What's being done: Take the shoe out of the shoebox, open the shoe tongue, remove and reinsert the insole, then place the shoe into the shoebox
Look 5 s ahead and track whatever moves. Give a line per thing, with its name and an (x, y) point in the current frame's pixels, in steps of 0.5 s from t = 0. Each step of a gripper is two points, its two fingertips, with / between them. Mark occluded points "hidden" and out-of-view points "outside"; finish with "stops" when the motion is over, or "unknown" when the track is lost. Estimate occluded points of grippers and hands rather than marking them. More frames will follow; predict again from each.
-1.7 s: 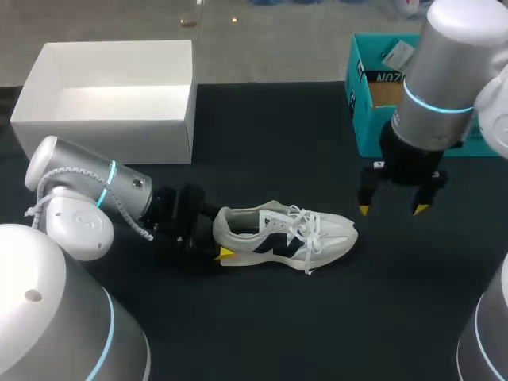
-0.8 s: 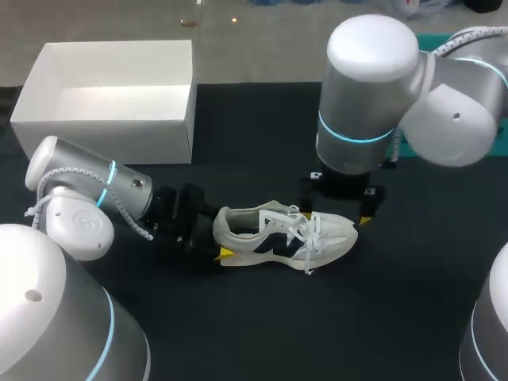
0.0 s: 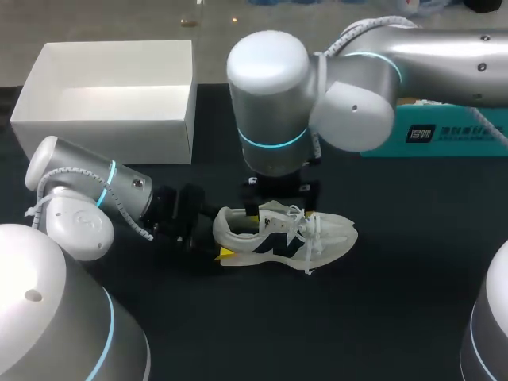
robot's right gripper: (261, 220)/(304, 216) (251, 224)/(293, 219) (263, 221)/(290, 218) (253, 224)/(294, 219) (264, 225)/(296, 221) (279, 211)/(298, 209) (301, 208)/(302, 208) (332, 204)/(333, 204) (345, 216)/(346, 216) (337, 226)/(361, 226) (320, 218)/(362, 217)

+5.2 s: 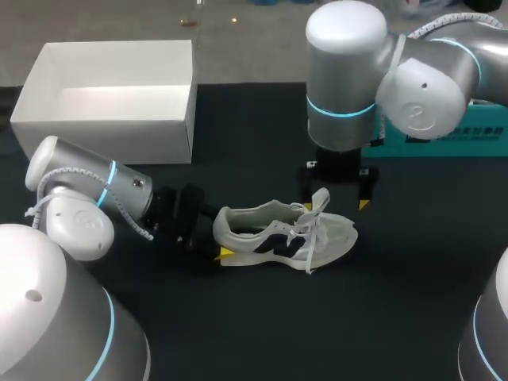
robot's right gripper: (313, 209)/(356, 207) (297, 210)/(338, 195) (296, 228)/(324, 200) (279, 228)/(298, 193) (281, 231)/(282, 191) (277, 228)/(278, 188) (270, 209)/(271, 198) (266, 207)/(266, 207) (263, 215)/(263, 215) (267, 225)/(267, 225) (271, 235)/(271, 235)

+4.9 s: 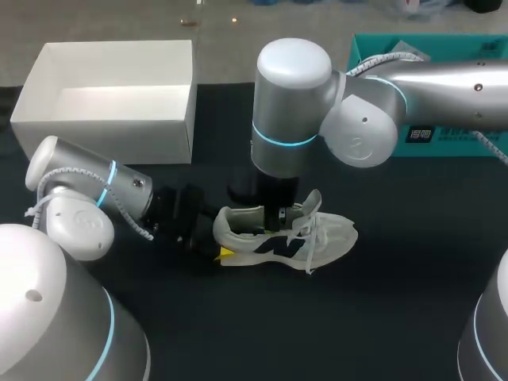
robot's right gripper: (270, 233)/(270, 233) (269, 232)/(269, 232) (270, 231)/(270, 231) (274, 230)/(274, 230) (271, 234)/(271, 234) (269, 233)/(269, 233) (272, 230)/(272, 230) (274, 236)/(275, 227) (273, 242)/(274, 229) (274, 246)/(275, 233) (274, 239)/(275, 234)

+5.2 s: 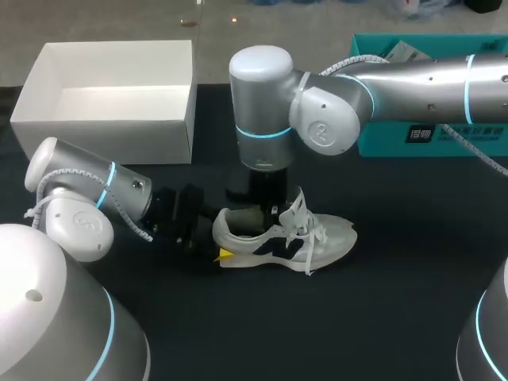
black insole: (283, 241) (284, 242) (285, 241) (285, 237) (284, 233) (284, 229) (283, 230) (283, 231) (281, 232) (279, 231) (275, 228)
robot's right gripper: (274, 238)/(274, 237) (277, 241)/(277, 241) (277, 236)/(277, 236) (277, 226)/(277, 226) (282, 221)/(282, 221) (283, 214)/(283, 214) (280, 221)/(280, 216) (278, 228)/(278, 214) (270, 229)/(270, 217) (266, 217)/(266, 217) (265, 213)/(265, 213)

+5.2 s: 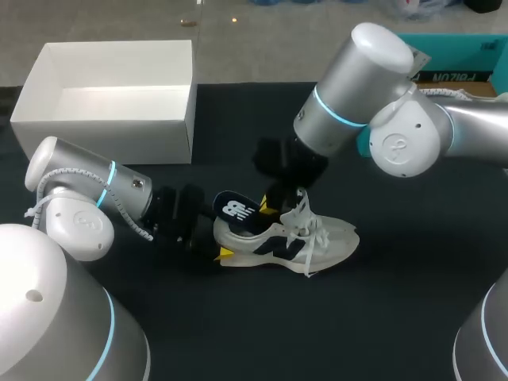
black insole: (274, 227) (271, 223) (271, 223) (260, 189) (265, 158) (279, 139) (300, 133) (321, 128) (341, 126) (365, 120) (390, 116)
robot's right gripper: (264, 212)/(264, 212) (262, 207)/(262, 207) (263, 207)/(263, 207) (255, 169)/(255, 169) (265, 140)/(266, 140) (282, 119)/(282, 118) (289, 116)/(289, 116) (320, 94)/(320, 94) (353, 103)/(353, 103) (372, 95)/(373, 95) (409, 81)/(409, 80)

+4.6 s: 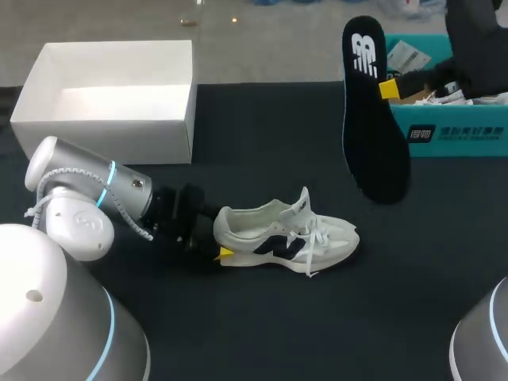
black insole: (375, 115) (395, 116) (403, 122) (403, 127) stops
robot's left gripper: (233, 227)/(232, 254) (233, 227)/(232, 254) (233, 227)/(232, 254) (233, 227)/(232, 254) (233, 227)/(232, 254) (233, 221)/(230, 254) (223, 220)/(219, 252) (220, 212)/(214, 244) (222, 207)/(218, 241) stops
robot's right gripper: (383, 91)/(384, 91) (414, 84)/(414, 84) (417, 100)/(417, 100) stops

